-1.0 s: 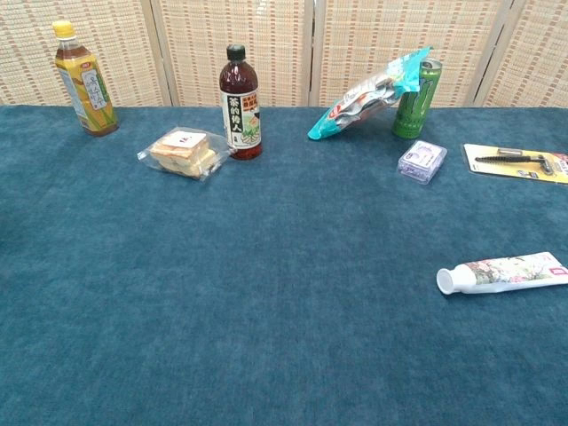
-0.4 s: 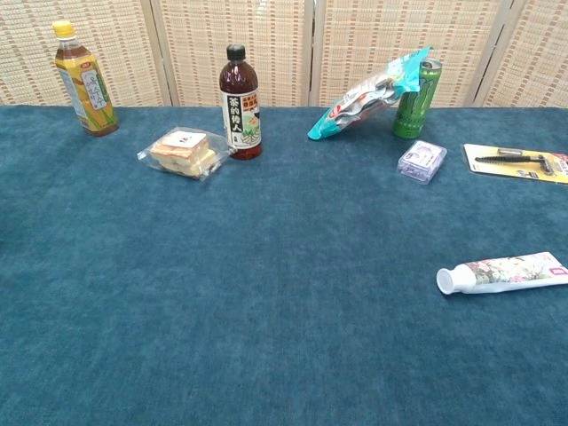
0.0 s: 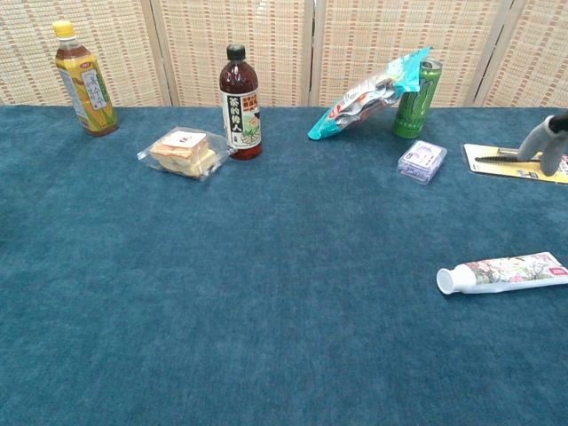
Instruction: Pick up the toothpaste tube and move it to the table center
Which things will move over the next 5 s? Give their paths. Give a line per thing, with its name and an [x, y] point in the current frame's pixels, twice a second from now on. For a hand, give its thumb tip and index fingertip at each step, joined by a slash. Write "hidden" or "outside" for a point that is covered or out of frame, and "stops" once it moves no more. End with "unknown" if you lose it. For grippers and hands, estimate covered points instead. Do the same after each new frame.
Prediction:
white floral toothpaste tube: [503, 273] [503, 273] [503, 273] [504, 274] [507, 275] [507, 271] [499, 245] [468, 191] [420, 175] [385, 182] [370, 195]
left robot hand: outside outside outside outside outside outside outside [16, 148]/[75, 85] [97, 166]/[172, 103] [167, 196]/[251, 136] [200, 219]/[283, 168]
right robot hand: [566, 217]/[520, 159] [524, 276]/[467, 219] [496, 288]/[459, 250] [496, 293]/[469, 263] [493, 288]/[476, 265] [489, 280]/[475, 259] [477, 249]/[464, 228] [445, 193]/[428, 171] [396, 177]/[378, 156] [361, 185]/[344, 166] [346, 198]/[329, 179]

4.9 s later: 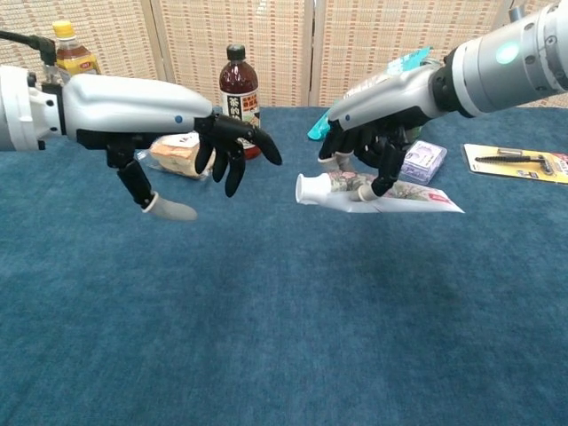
white floral toothpaste tube: [374, 193] [360, 200] [355, 204] [357, 202] [363, 198] [366, 195] [358, 192] [372, 198] [371, 215] [348, 239] [348, 240]
left robot hand: [196, 216]/[280, 163] [210, 228]/[291, 181] [211, 233]/[290, 190] [209, 238]/[286, 199] [207, 238]/[284, 199] [202, 240]/[268, 210] [204, 241]/[275, 205] [175, 216]/[242, 178] [142, 197]/[204, 157] [104, 189]/[163, 144] [77, 176]/[131, 125]
right robot hand: [350, 196]/[333, 177] [336, 204]/[320, 185] [330, 207]/[315, 189] [327, 207]/[313, 189] [331, 203]/[317, 185] [333, 199]/[320, 181] [326, 195]/[313, 177] [341, 202]/[327, 184] [350, 205]/[331, 195] [371, 182]/[338, 179] [420, 145]/[377, 122]

